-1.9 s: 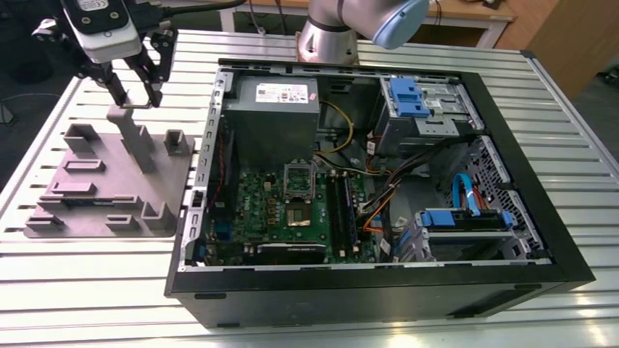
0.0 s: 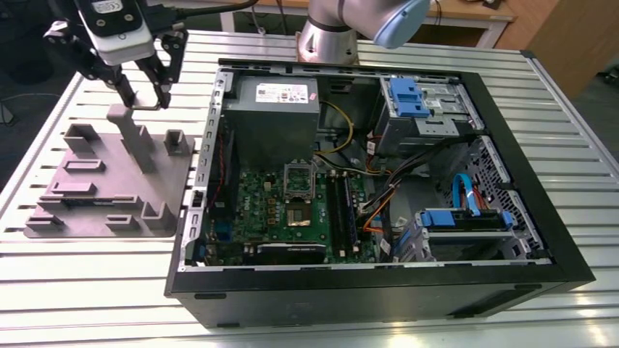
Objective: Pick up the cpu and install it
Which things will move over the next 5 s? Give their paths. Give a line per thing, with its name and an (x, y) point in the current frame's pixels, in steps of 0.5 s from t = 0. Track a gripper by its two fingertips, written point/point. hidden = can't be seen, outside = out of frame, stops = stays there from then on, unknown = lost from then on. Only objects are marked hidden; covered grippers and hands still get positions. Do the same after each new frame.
square silver CPU chip: (146, 100) (148, 98) (150, 97) (151, 96) (152, 96) (153, 96) (156, 96) (159, 96) (161, 96) (164, 96) (168, 96)
gripper: (165, 110)/(135, 110) (171, 110)/(141, 110) (171, 108)/(141, 108) (170, 105)/(139, 105) (170, 105)/(139, 105) (170, 105)/(140, 105) (177, 105)/(146, 105) (179, 105)/(149, 105) (180, 105)/(149, 105) (183, 105)/(152, 105) (188, 105)/(158, 105)

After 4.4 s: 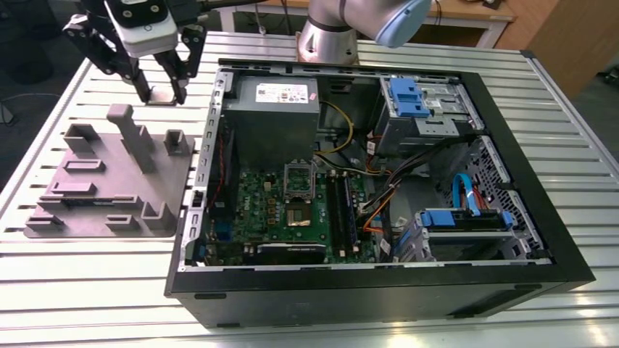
square silver CPU chip: (162, 96) (167, 96) (169, 96) (169, 96) (171, 96) (174, 96) (177, 96) (180, 97) stops
gripper: (182, 105)/(151, 105) (187, 105)/(157, 105) (188, 105)/(158, 105) (189, 105)/(159, 105) (190, 105)/(159, 105) (193, 105)/(163, 105) (197, 105)/(167, 105) (199, 105)/(169, 105) stops

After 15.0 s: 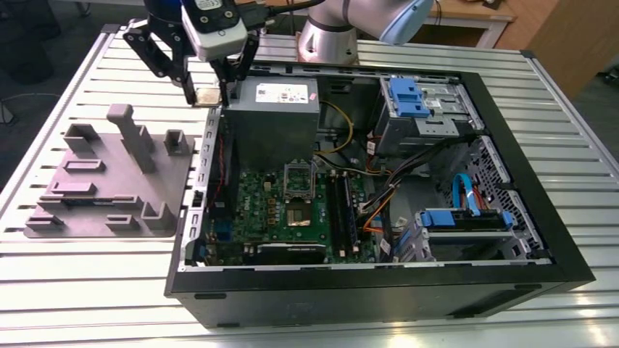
square silver CPU chip: (208, 98) (210, 98) (212, 98) (215, 98) (217, 98) (219, 98) (221, 98) (224, 98) (228, 98) (231, 99) (238, 99)
gripper: (226, 106)/(197, 106) (227, 106)/(197, 106) (230, 106)/(200, 106) (233, 106)/(204, 106) (235, 106)/(206, 106) (237, 106)/(208, 106) (239, 106)/(209, 106) (240, 106)/(211, 106) (245, 106)/(215, 106) (248, 106)/(219, 106) (254, 106)/(225, 106)

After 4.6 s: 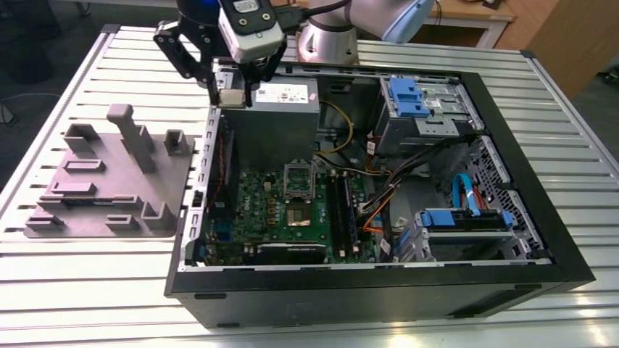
square silver CPU chip: (231, 99) (239, 99) (247, 100) (254, 100) (265, 100) (276, 100) (285, 100) (291, 101) (295, 101) (297, 104) (299, 108)
gripper: (249, 106)/(220, 106) (256, 106)/(227, 106) (265, 106)/(236, 106) (273, 106)/(244, 106) (283, 107)/(254, 106) (292, 107)/(263, 106) (300, 107)/(272, 106) (307, 107)/(278, 106) (311, 107)/(283, 107) (312, 109)/(284, 109) (315, 113)/(286, 113)

